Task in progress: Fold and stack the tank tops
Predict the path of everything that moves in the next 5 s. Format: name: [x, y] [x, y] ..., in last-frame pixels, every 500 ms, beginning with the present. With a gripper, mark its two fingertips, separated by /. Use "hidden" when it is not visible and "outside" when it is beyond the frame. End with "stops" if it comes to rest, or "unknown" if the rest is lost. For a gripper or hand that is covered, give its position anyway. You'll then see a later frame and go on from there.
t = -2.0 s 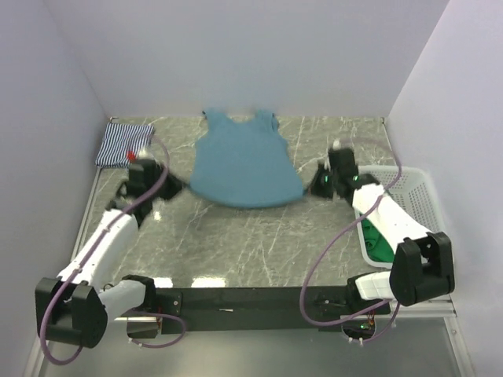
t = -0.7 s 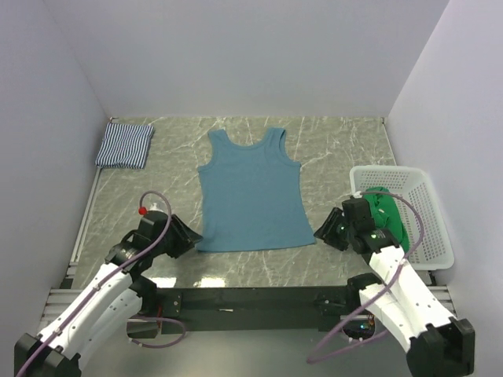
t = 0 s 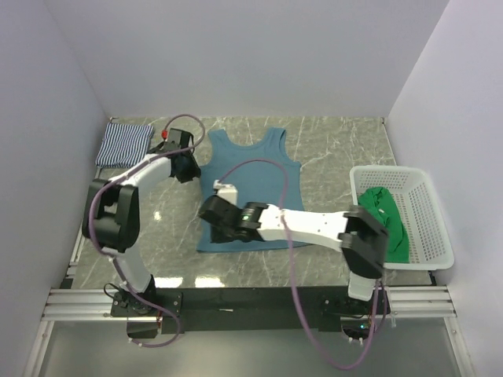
robot's right gripper: [212, 236]/[216, 236] [195, 246]/[199, 245] [196, 252]/[200, 251] [198, 250]/[202, 248] [188, 245]/[193, 243] [197, 248]/[202, 246] [199, 248]/[199, 248] [207, 251]/[207, 251] stops

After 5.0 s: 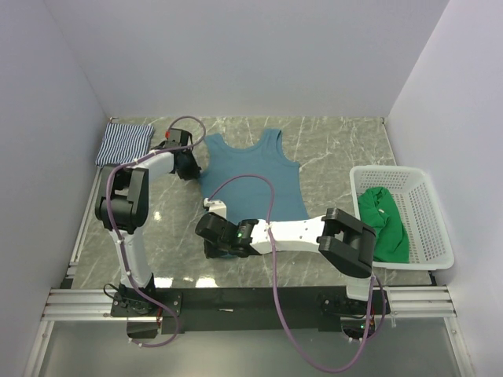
blue tank top: [252, 197] [246, 200] [235, 203] [240, 202] [244, 203] [246, 203] [247, 204] [248, 204] [248, 204] [248, 204] [244, 208]
robot's left gripper: [197, 177]/[199, 176] [191, 177]/[191, 177] [179, 177]/[179, 177] [191, 162]/[191, 162] [211, 164]/[211, 164] [222, 164]/[222, 164] [227, 170]/[227, 170] [228, 171]/[228, 171] [228, 171]/[233, 169] [226, 160]/[229, 159] [227, 177]/[227, 177]
robot's right gripper: [206, 250]/[206, 250] [203, 266]/[203, 266] [192, 267]/[192, 267] [208, 254]/[208, 254] [230, 254]/[230, 254] [239, 256]/[239, 256] [243, 258]/[243, 258] [243, 259]/[243, 259] [244, 260]/[247, 260] [246, 249]/[253, 249] [236, 253]/[241, 252]

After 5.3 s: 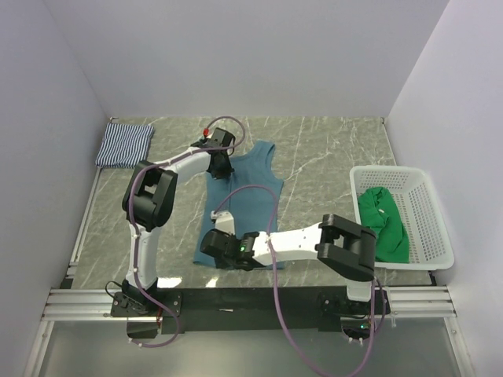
robot's left gripper: [226, 177]/[226, 177] [215, 175]/[222, 173] [218, 160]/[227, 157] [250, 216]/[259, 216] [262, 251]/[271, 253] [267, 269]/[276, 271] [268, 272]/[269, 273] [272, 275]/[272, 275] [252, 271]/[252, 271] [234, 266]/[234, 266] [222, 263]/[222, 263]
robot's right gripper: [216, 260]/[221, 259] [199, 261]/[205, 260] [256, 204]/[264, 205] [276, 185]/[283, 188] [277, 186]/[279, 187] [283, 190]/[283, 190] [288, 194]/[288, 194] [296, 194]/[296, 194] [282, 183]/[282, 183] [259, 179]/[259, 179] [250, 175]/[250, 175]

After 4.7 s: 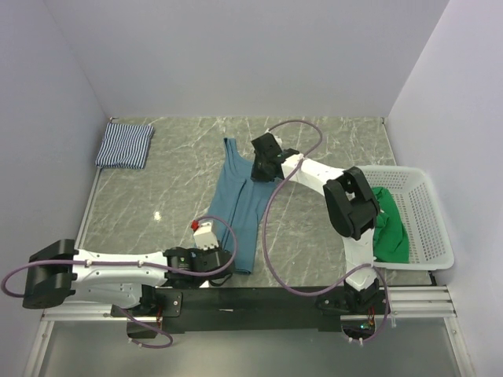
blue tank top: [237, 212] [235, 212] [235, 211] [235, 210] [235, 210] [236, 210] [236, 211] [237, 211] [238, 210] [244, 201] [245, 200]
robot's left gripper: [228, 264]/[228, 264] [221, 263]/[221, 263] [215, 259]/[222, 257] [243, 261]/[247, 261] [243, 266]/[246, 267] [246, 266]/[246, 266] [245, 270]/[245, 270] [243, 273]/[243, 273] [244, 274]/[244, 274] [258, 250]/[268, 251] [224, 195]/[233, 192]
robot's right gripper: [254, 179]/[254, 179] [249, 175]/[249, 175] [247, 173]/[256, 174] [279, 162]/[287, 164] [277, 162]/[281, 163] [281, 154]/[282, 155] [282, 167]/[289, 169] [268, 179]/[275, 181] [269, 178]/[274, 179] [268, 165]/[277, 165] [270, 156]/[282, 156]

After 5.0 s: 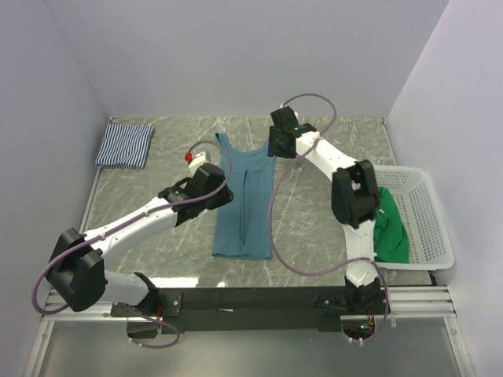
blue tank top: [245, 200] [245, 200] [245, 200] [245, 200] [246, 203] [247, 214] [246, 207] [246, 198] [245, 193] stops
robot's left gripper: [223, 198]/[232, 194] [219, 226]/[226, 224] [211, 249]/[222, 245] [213, 252]/[221, 249] [221, 255]/[222, 255] [223, 273]/[223, 273] [225, 244]/[225, 244] [222, 206]/[223, 206] [214, 191]/[227, 185] [211, 200]/[222, 195] [215, 222]/[224, 217]
robot's right gripper: [271, 156]/[283, 157] [265, 227]/[276, 227] [269, 252]/[280, 253] [269, 253]/[273, 254] [274, 256]/[274, 256] [279, 273]/[279, 273] [271, 248]/[271, 248] [272, 213]/[272, 213] [270, 185]/[277, 186] [265, 210]/[272, 210] [271, 221]/[274, 221]

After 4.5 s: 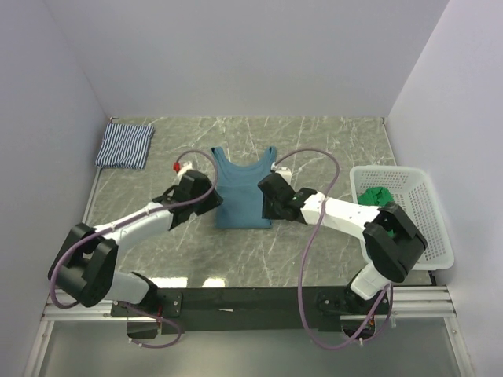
blue tank top: [245, 192] [245, 193] [245, 193] [245, 193] [245, 193] [245, 194] [250, 215] [254, 227] stops
robot's left gripper: [212, 204]/[222, 199] [215, 222]/[225, 217] [220, 223]/[225, 221] [224, 224]/[224, 223] [224, 224]/[224, 223] [224, 224]/[224, 224] [228, 245]/[228, 245] [220, 256]/[229, 253] [202, 194]/[202, 194] [214, 185]/[214, 185] [223, 174]/[223, 174]
robot's right gripper: [265, 212]/[272, 212] [271, 221]/[274, 221] [269, 226]/[274, 227] [275, 230]/[279, 231] [267, 229]/[274, 231] [270, 227]/[270, 227] [277, 250]/[277, 250] [282, 264]/[289, 264] [263, 207]/[267, 208] [263, 194]/[266, 194] [251, 188]/[253, 189]

